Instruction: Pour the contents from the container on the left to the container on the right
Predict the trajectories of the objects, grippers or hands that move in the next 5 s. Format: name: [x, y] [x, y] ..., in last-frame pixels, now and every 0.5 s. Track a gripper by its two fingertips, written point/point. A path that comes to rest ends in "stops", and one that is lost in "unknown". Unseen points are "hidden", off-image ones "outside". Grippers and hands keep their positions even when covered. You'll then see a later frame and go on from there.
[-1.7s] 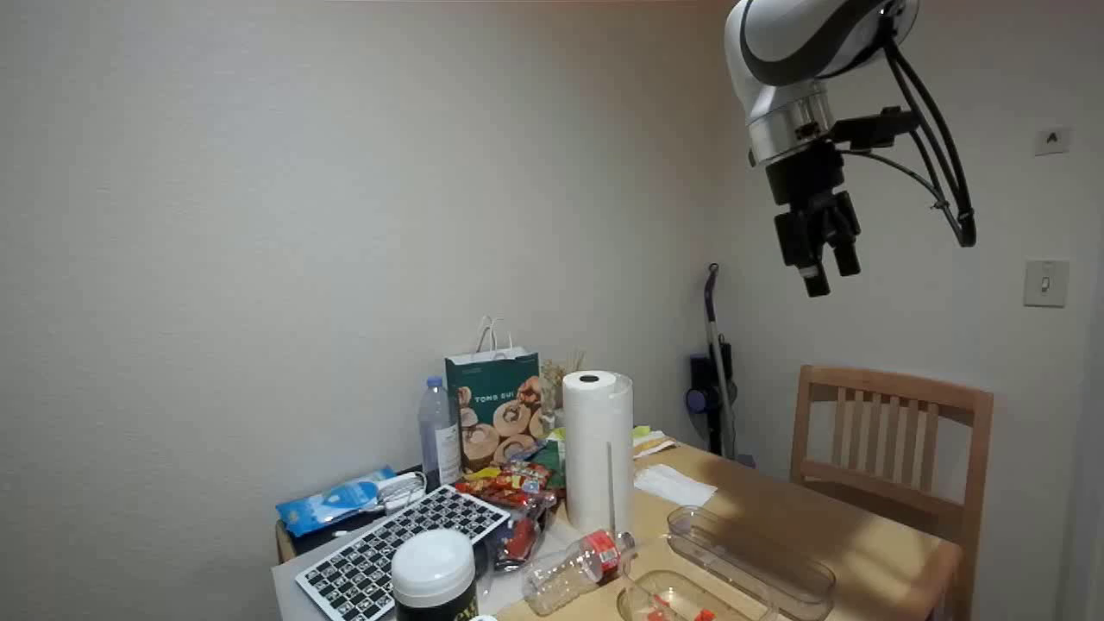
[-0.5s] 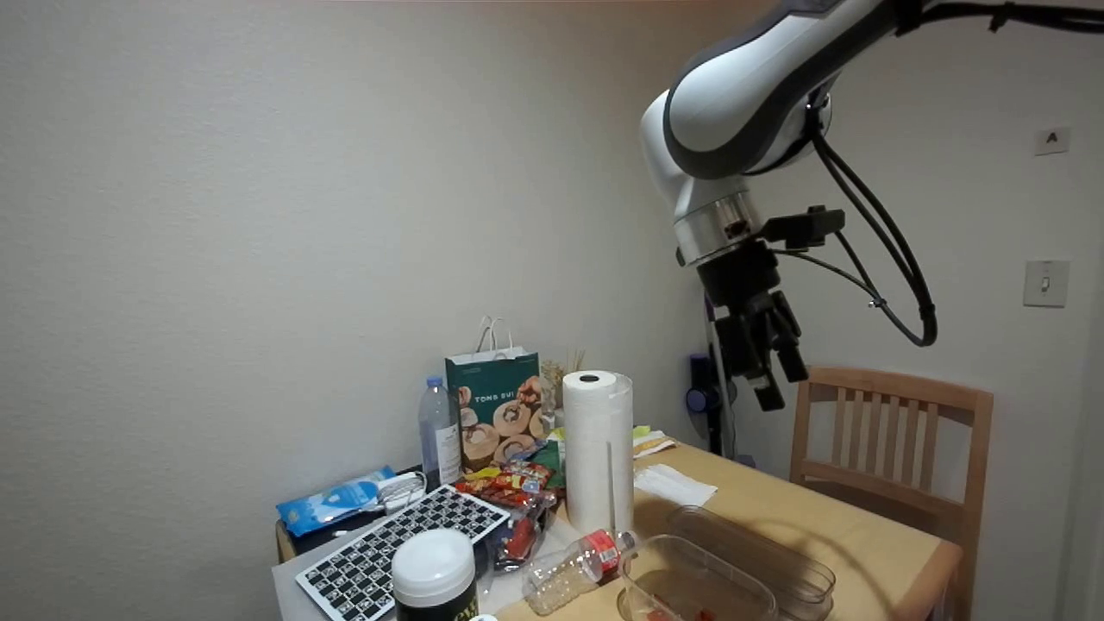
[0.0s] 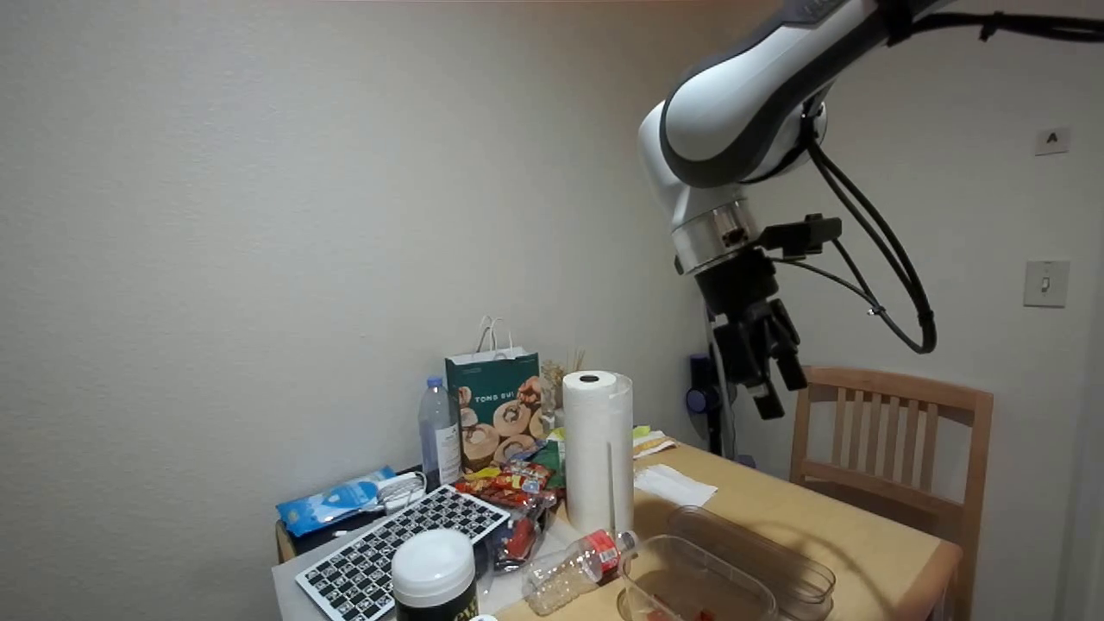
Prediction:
deep clear plastic container: [695, 602] [695, 602] [695, 602] [695, 602] [695, 602] [695, 602] [695, 602] [695, 602] [695, 602] [694, 600] [712, 586]
red snack pieces: [680, 619] [680, 619] [680, 619] [680, 619] [680, 619] [680, 619] [680, 619] [680, 619] [680, 619] [680, 618] [703, 608]
gripper: [800, 389]/[776, 416] [767, 466]/[747, 504] [743, 471]/[729, 512] [739, 513]/[716, 555] [733, 546]/[709, 593] [733, 572]/outside [734, 609]/outside [710, 609]/outside outside outside [713, 617]/outside

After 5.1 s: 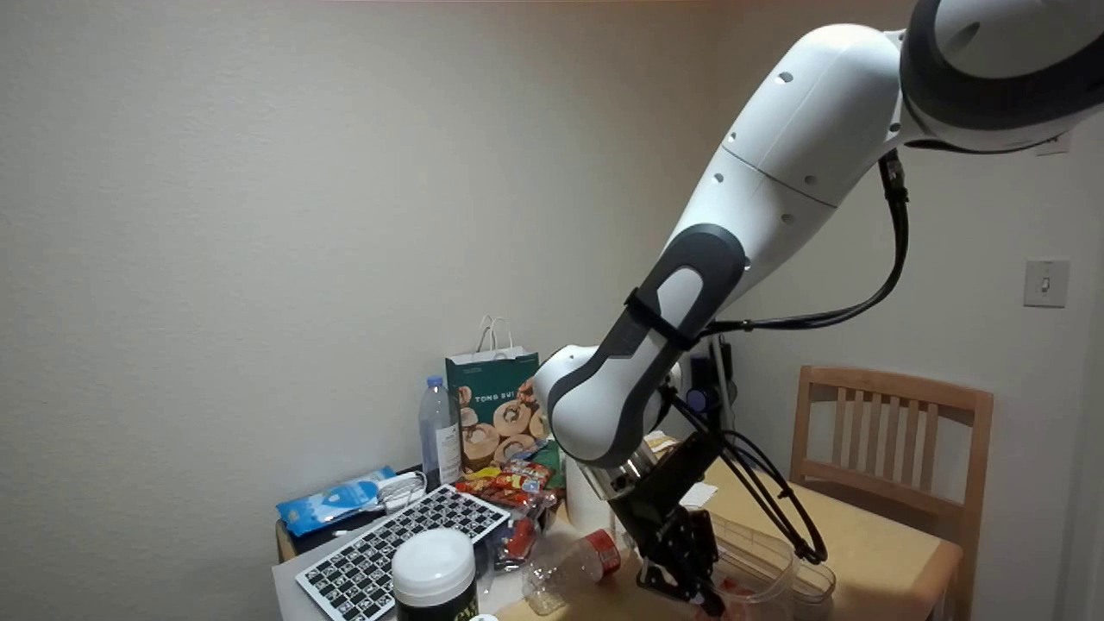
deep clear plastic container: [719, 581] [724, 562] [728, 546] [732, 531] [732, 523] [721, 536] [706, 534] [696, 485] [693, 449] [691, 452] [679, 468]
red snack pieces: [712, 604] [716, 589] [720, 573] [725, 557] [726, 549] [717, 562] [707, 562] [700, 510] [693, 471] [686, 475] [676, 494]
gripper: [720, 607]/[717, 612] [728, 582]/[725, 586] [742, 588]/[740, 591] [752, 572]/[751, 575] [743, 518]/[741, 520] [712, 520]/[710, 521] [713, 552]/[710, 553] [696, 488]/[693, 488] [696, 423]/[693, 422] [701, 445]/[698, 444] [690, 468]/[689, 467]

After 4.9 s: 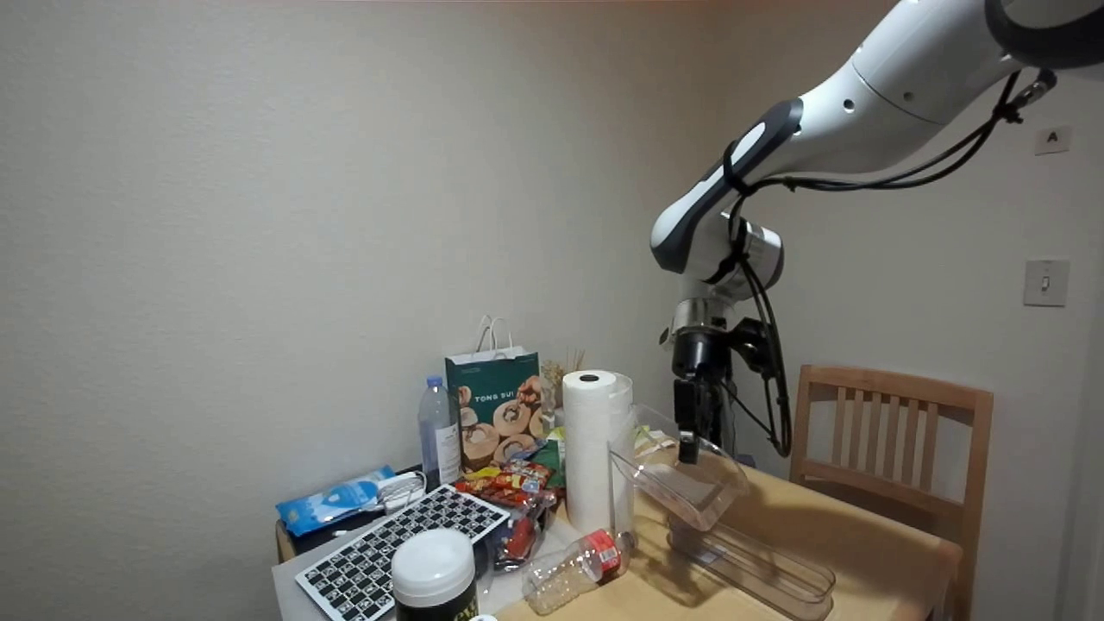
deep clear plastic container: [680, 467] [675, 473] [672, 474] [670, 469] [668, 464] [658, 471] [652, 483] [649, 496] [649, 509] [656, 467] [662, 434]
red snack pieces: [676, 493] [672, 499] [669, 499] [667, 492] [666, 485] [658, 490] [647, 505] [638, 522] [631, 538] [644, 500] [655, 471]
gripper: [690, 465]/[689, 464] [691, 474]/[690, 472] [690, 483]/[689, 482] [695, 484]/[694, 483] [693, 471]/[693, 472] [683, 475]/[683, 476] [676, 482]/[677, 482] [674, 494]/[675, 494] [674, 520]/[675, 520] [693, 484]/[694, 483] [687, 422]/[687, 420]

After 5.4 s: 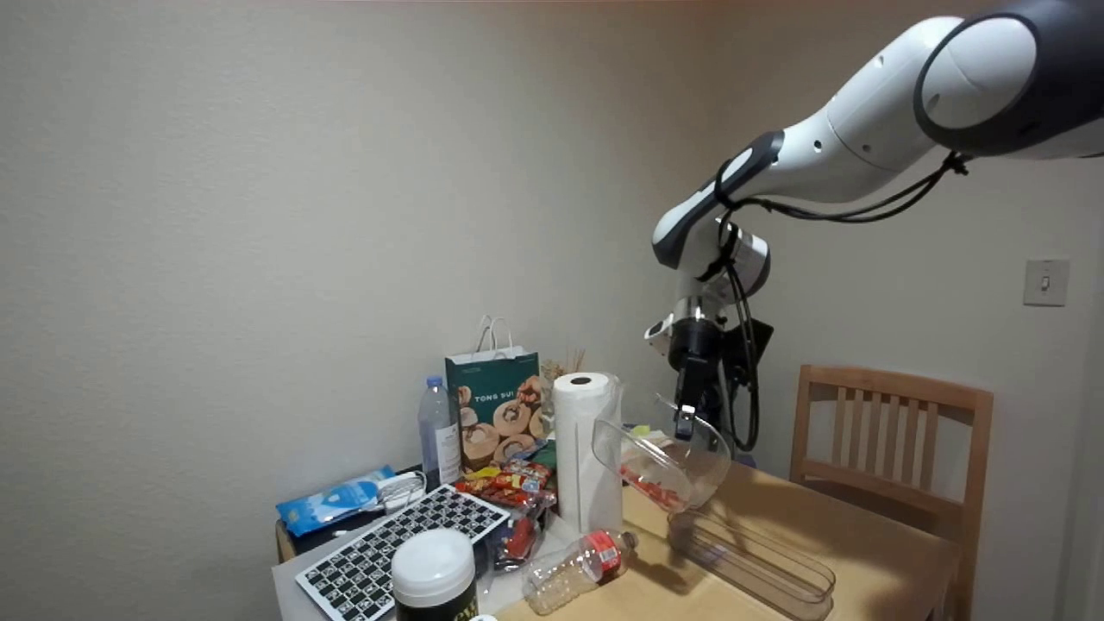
deep clear plastic container: [661, 450] [679, 458] [668, 447] [660, 405] [671, 427] [680, 453] [693, 447] [700, 441] [695, 451] [702, 457] [704, 453]
red snack pieces: [652, 490] [665, 494] [654, 481] [649, 441] [659, 462] [669, 493] [683, 483] [689, 475] [699, 499] [735, 561] [737, 564]
gripper: [685, 441]/[685, 438] [704, 456]/[705, 454] [693, 440]/[695, 437] [685, 391]/[686, 388] [700, 421]/[702, 418] [709, 454]/[711, 451] [722, 447]/[724, 444] [727, 437]/[729, 434] [721, 445]/[722, 443] [731, 449]/[733, 446] [731, 446]/[733, 443]

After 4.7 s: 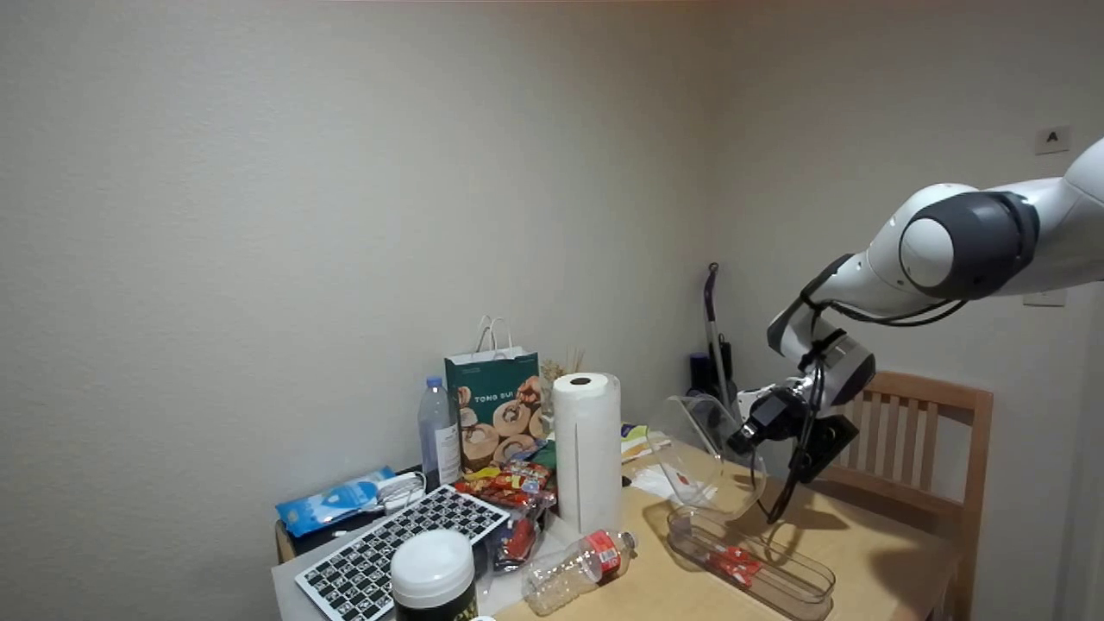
deep clear plastic container: [704, 459] [702, 451] [683, 457] [681, 453] [679, 450] [679, 448] [684, 452] [687, 458] [686, 467] stops
gripper: [733, 449]/[735, 446] [728, 443]/[731, 440] [708, 447]/[710, 444] [705, 443]/[706, 440] [709, 440]/[710, 437] [702, 439]/[704, 436] [705, 446]/[707, 443] [711, 450]/[713, 446] [708, 457]/[710, 454] [706, 464]/[707, 461] [708, 472]/[710, 470]

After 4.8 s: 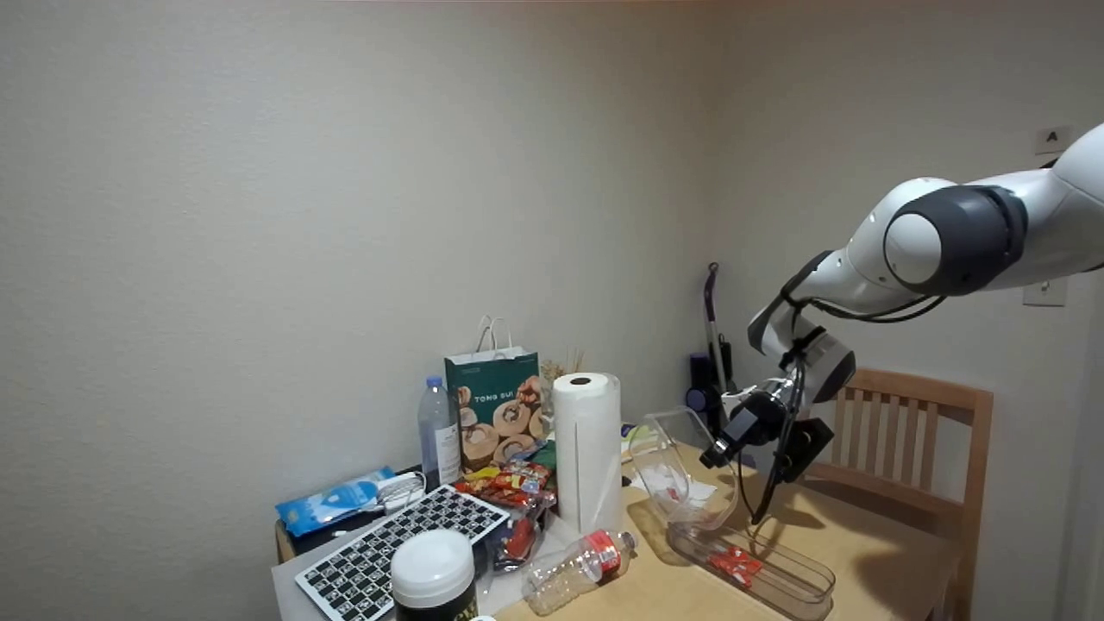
deep clear plastic container: [681, 471] [672, 462] [663, 453] [653, 445] [647, 442] [640, 439] [644, 443] [699, 481] [685, 489] [663, 538] [653, 577]
gripper: [706, 466]/[707, 464] [708, 481]/[710, 479] [706, 485]/[709, 484] [672, 443]/[674, 442] [624, 410]/[624, 410] [640, 440]/[639, 440] [663, 458]/[663, 459] [720, 492]/[719, 493] [707, 487]/[706, 487] [684, 551]/[683, 552] [674, 577]/[673, 579]

